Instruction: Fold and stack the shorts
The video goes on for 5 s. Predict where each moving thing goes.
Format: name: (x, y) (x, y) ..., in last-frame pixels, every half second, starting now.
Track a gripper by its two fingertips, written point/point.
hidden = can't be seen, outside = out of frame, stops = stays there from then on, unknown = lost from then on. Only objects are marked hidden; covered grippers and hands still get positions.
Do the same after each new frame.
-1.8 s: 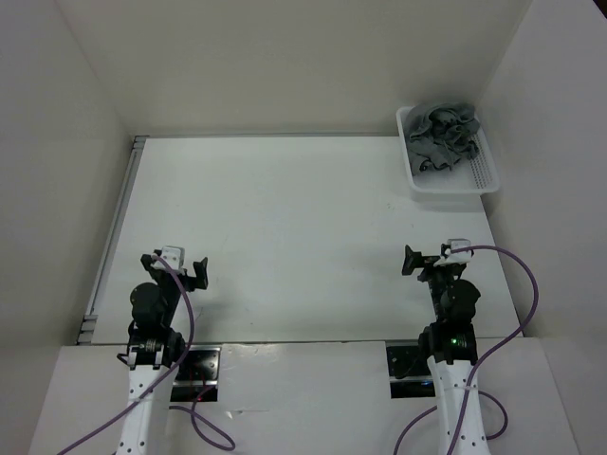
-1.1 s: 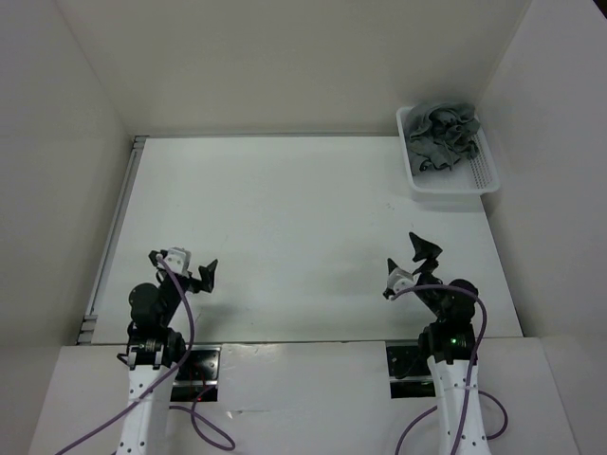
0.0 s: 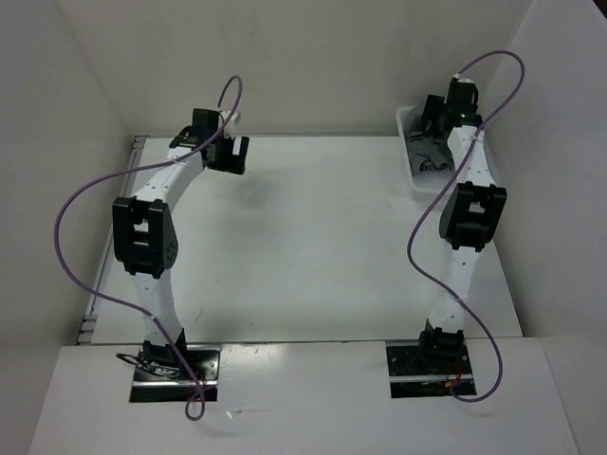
grey drawstring shorts: (441, 136) (441, 136) (439, 138) (447, 121) (447, 95) (345, 100) (258, 205) (278, 229) stops
robot's left gripper: (218, 164)/(244, 170) (230, 165)/(256, 172) (228, 165)/(255, 172) (231, 157)/(258, 165) (234, 122)/(262, 130) (192, 93)/(224, 98) (145, 105)/(180, 106) (239, 202)/(263, 209) (245, 226)/(266, 232) (245, 238)/(258, 241) (251, 246)/(251, 246)
robot's right gripper: (424, 127)/(451, 133) (423, 136)/(447, 144) (428, 159)/(443, 165) (454, 126)/(454, 126) (481, 8)/(481, 8) outside (303, 114)/(303, 114) (335, 198)/(336, 198) (347, 203)/(347, 203) stops

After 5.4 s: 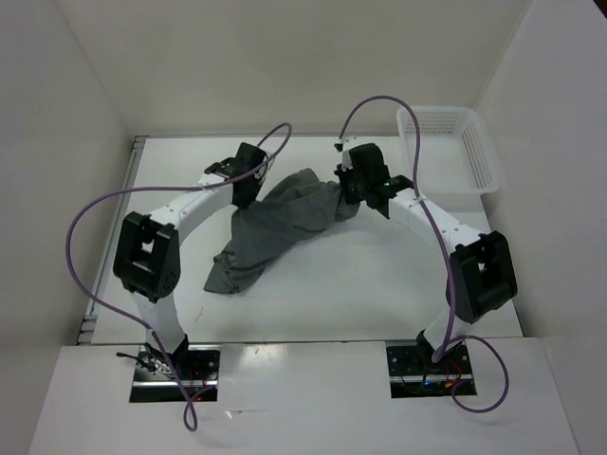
grey drawstring shorts: (279, 227) (281, 210) (300, 176) (311, 163) (302, 215) (304, 234) (298, 221) stops
robot's left gripper: (243, 205)/(243, 205) (244, 161)/(244, 161) (217, 121)/(217, 121) (161, 106)/(161, 106) (189, 142)/(189, 142) (219, 165)/(219, 165) (205, 128)/(232, 132) (208, 194)/(227, 198) (221, 250)/(242, 253) (239, 271)/(251, 273) (245, 273)/(245, 273)
robot's right gripper: (345, 191)/(346, 191) (348, 159)/(348, 159) (371, 124)/(371, 124) (430, 112)/(431, 112) (388, 153)/(388, 153) (356, 180)/(357, 180) (340, 145)/(367, 141) (364, 190)/(381, 188) (367, 221)/(383, 221) (363, 227)/(376, 226) (370, 226)/(370, 226)

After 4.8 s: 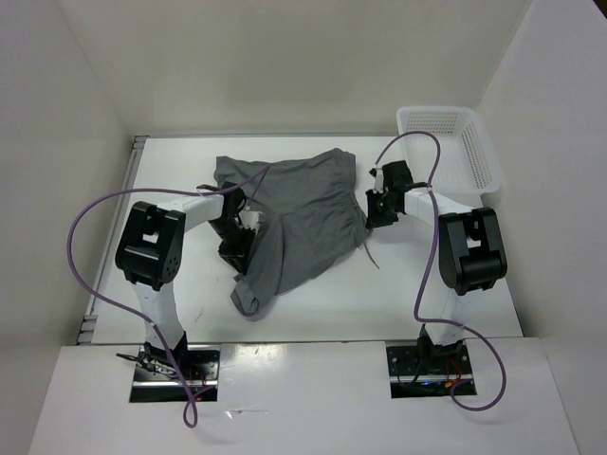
grey drawstring shorts: (297, 221) (302, 222) (297, 222) (297, 222) (299, 222) (300, 222) (300, 223) (298, 224) (298, 237) (299, 246) (299, 246)
robot's left gripper: (245, 274)/(245, 274) (228, 245)/(228, 245) (216, 220)/(224, 221) (201, 226)/(225, 230) (213, 276)/(235, 289) (228, 281)/(232, 283) (227, 286)/(227, 286) (224, 284)/(224, 284) (214, 285)/(223, 291) (205, 204)/(222, 208) (230, 186)/(247, 189)
robot's right gripper: (368, 226)/(369, 226) (386, 225)/(386, 225) (382, 235)/(382, 235) (382, 236)/(385, 235) (386, 239)/(391, 236) (382, 247)/(391, 242) (373, 255)/(383, 248) (370, 262)/(370, 262) (377, 290)/(382, 276) (349, 225)/(362, 203) (339, 186)/(351, 181)

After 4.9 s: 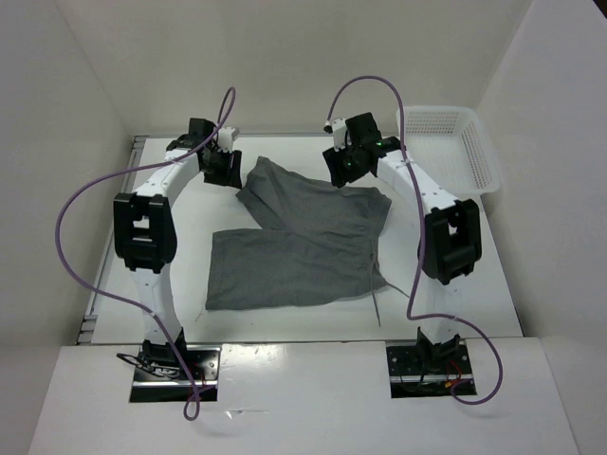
grey drawstring shorts: (299, 246) (299, 246) (299, 245) (296, 245) (296, 245) (296, 245) (296, 245) (301, 241) (304, 229) (301, 225) (302, 240)
robot's left gripper: (226, 184)/(241, 186) (238, 184)/(251, 186) (246, 195)/(247, 195) (229, 203)/(229, 203) (216, 191)/(237, 193) (250, 158)/(270, 162) (248, 174)/(267, 178) (262, 178)/(262, 178) (262, 155)/(262, 155) (246, 129)/(246, 129) (233, 198)/(233, 198)
robot's right gripper: (333, 183)/(345, 176) (350, 179)/(364, 175) (353, 181)/(368, 176) (361, 200)/(370, 197) (356, 179)/(369, 175) (368, 186)/(387, 180) (369, 208)/(389, 201) (380, 205)/(381, 204) (379, 194)/(380, 194) (375, 194)/(376, 193) (376, 202)/(377, 202)

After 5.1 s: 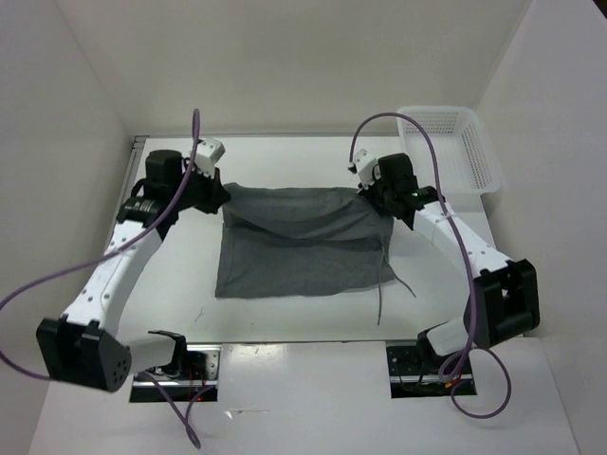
grey drawstring shorts: (303, 243) (304, 264) (315, 274) (320, 279) (320, 279) (320, 279) (321, 270) (314, 241) (310, 231) stops
robot's left gripper: (230, 196)/(230, 196) (224, 242)/(224, 242) (210, 278)/(222, 284) (216, 242)/(235, 249) (234, 242)/(255, 252) (237, 250)/(257, 257) (252, 263)/(252, 263) (243, 221)/(243, 221) (234, 200)/(248, 204) (234, 213)/(245, 216) (240, 218)/(240, 218)
robot's right gripper: (376, 202)/(377, 201) (376, 253)/(376, 252) (391, 286)/(391, 262) (372, 253)/(378, 216) (352, 244)/(369, 225) (368, 254)/(388, 237) (379, 255)/(381, 253) (366, 209)/(369, 208) (357, 201)/(379, 192) (368, 219)/(388, 210) (371, 230)/(386, 217)

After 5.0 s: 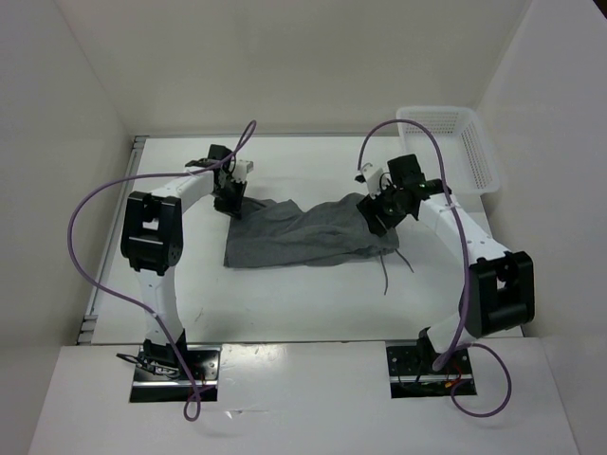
robot's left gripper: (240, 218)/(240, 218) (237, 216)/(241, 217) (237, 226)/(237, 226) (238, 216)/(238, 216) (239, 191)/(239, 191) (229, 195)/(246, 198) (232, 188)/(255, 194) (237, 229)/(258, 233) (245, 246)/(245, 246) (234, 240)/(239, 242) (235, 216)/(256, 222)
robot's right gripper: (370, 231)/(385, 217) (359, 244)/(371, 223) (365, 253)/(376, 234) (374, 244)/(374, 244) stops

